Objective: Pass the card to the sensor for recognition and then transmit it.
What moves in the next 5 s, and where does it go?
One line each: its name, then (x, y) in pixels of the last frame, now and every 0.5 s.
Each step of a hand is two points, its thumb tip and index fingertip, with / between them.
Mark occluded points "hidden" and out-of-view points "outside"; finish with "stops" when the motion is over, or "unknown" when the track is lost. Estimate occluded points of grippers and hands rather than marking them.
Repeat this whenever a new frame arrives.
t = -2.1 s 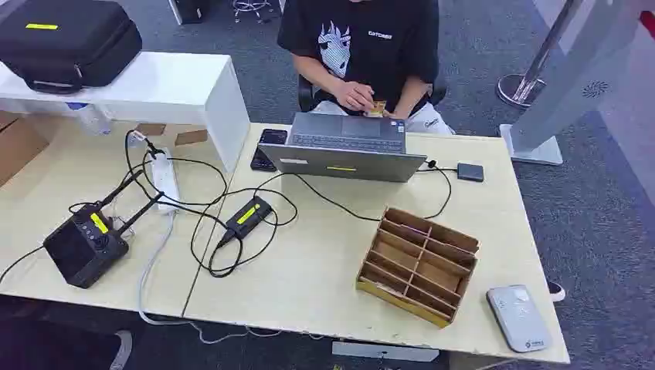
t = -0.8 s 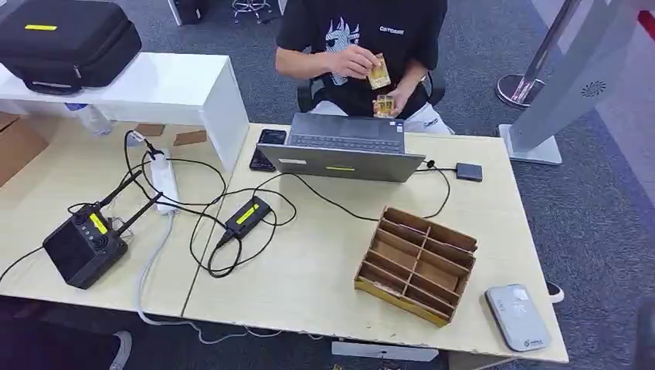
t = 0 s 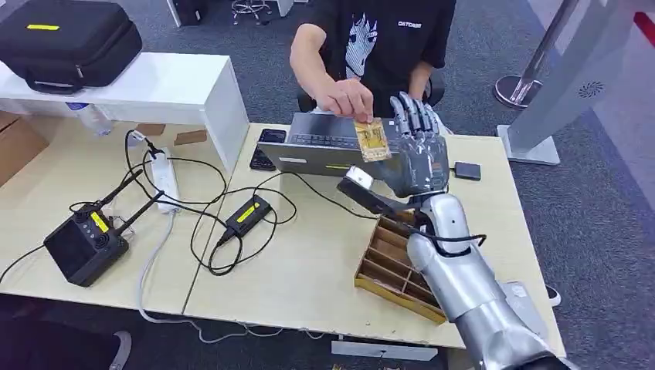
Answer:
gold card: (372, 139) (379, 143) (359, 170) (436, 200) (513, 231) (510, 237) (507, 244) (469, 210) (370, 143) (339, 122) (370, 103)
stack of gold cards: hidden hidden (387, 114) hidden hidden hidden hidden (370, 113) (401, 109) (405, 111) (372, 109)
robot hand: (369, 158)/(394, 98) (384, 149)/(389, 133) (362, 173)/(366, 163) (435, 204)/(446, 197) (508, 236)/(526, 231) (503, 241)/(524, 236) (499, 246)/(523, 240) (466, 215)/(482, 205) (372, 150)/(387, 137) (356, 149)/(348, 127) (346, 223)/(368, 147)
human hand on the left: (359, 118)/(369, 121) (371, 122)/(381, 126) (381, 92)/(384, 99) (372, 102)/(371, 107) (363, 111)/(359, 116) (365, 111)/(360, 116) (366, 111)/(361, 116) (363, 89)/(360, 105) (343, 129)/(319, 164) (327, 109)/(334, 126) (368, 100)/(366, 107)
human hand on the right: (405, 108)/(404, 120) (401, 114)/(400, 123) (392, 111)/(388, 119) (383, 112)/(382, 119) (375, 113)/(377, 119) (373, 113)/(376, 119) (372, 113)/(375, 119) (375, 110)/(370, 118) (400, 103)/(390, 108) (404, 104)/(395, 110) (376, 107)/(368, 113)

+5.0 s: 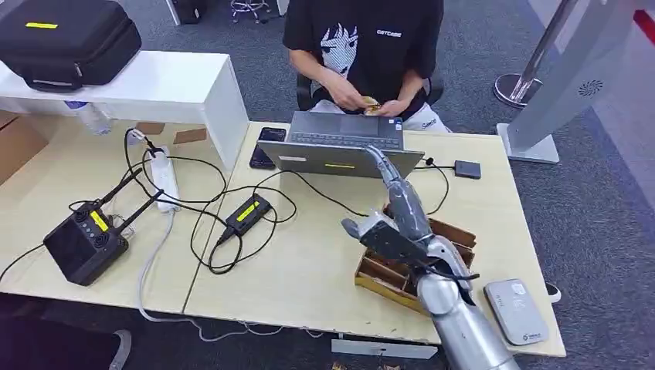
gold card: hidden hidden hidden hidden hidden hidden (461, 239) (461, 239) (474, 241) (509, 247) (523, 254)
stack of gold cards: (372, 109) hidden (360, 108) (360, 108) (360, 108) (360, 107) (362, 101) (365, 97) (366, 97) (366, 97) (373, 96)
robot hand: (346, 223)/(368, 147) (420, 229)/(460, 168) (446, 242)/(474, 189) (444, 247)/(468, 194) (450, 249)/(466, 207) (458, 248)/(466, 227) (460, 246)/(468, 228) (460, 246)/(468, 228) (476, 249)/(485, 231) (517, 255)/(527, 239) (532, 262)/(543, 246)
human hand on the left: (368, 100)/(366, 107) (366, 108)/(356, 114) (364, 100)/(352, 113) (364, 101)/(353, 113) (365, 101)/(353, 113) (366, 99)/(355, 113) (366, 93)/(362, 110) (366, 88)/(367, 105) (365, 86)/(367, 104) (368, 85)/(368, 104) (376, 85)/(378, 98)
human hand on the right: (376, 107)/(368, 113) (370, 98)/(365, 106) (388, 35)/(358, 55) (359, 5)/(347, 1) (357, 7)/(351, 0) (371, 17)/(351, 22) (380, 58)/(366, 72) (363, 86)/(365, 102) (364, 87)/(365, 104) (366, 88)/(366, 105) (376, 88)/(371, 103)

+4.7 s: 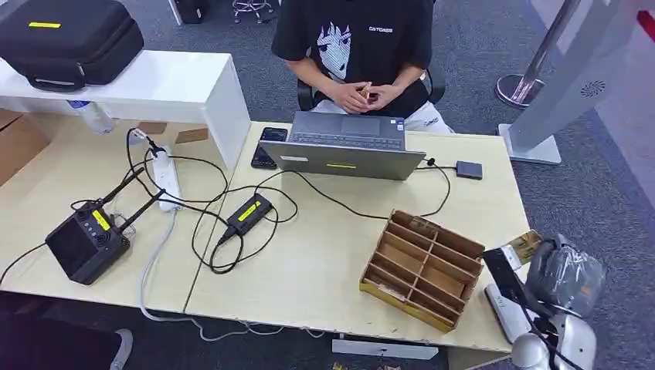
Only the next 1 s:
gold card: (366, 96) (377, 94) (388, 92)
gold card: (523, 249) (523, 257) (522, 265)
stack of gold cards: (366, 97) (377, 95) (389, 94)
robot hand: (533, 258)/(543, 242) (532, 265)/(542, 249) (531, 272)/(541, 256)
human hand on the left: (368, 85)/(368, 104) (381, 84)/(385, 94) (393, 84)/(401, 83)
human hand on the right: (367, 89)/(366, 105) (381, 87)/(374, 101) (395, 86)/(382, 97)

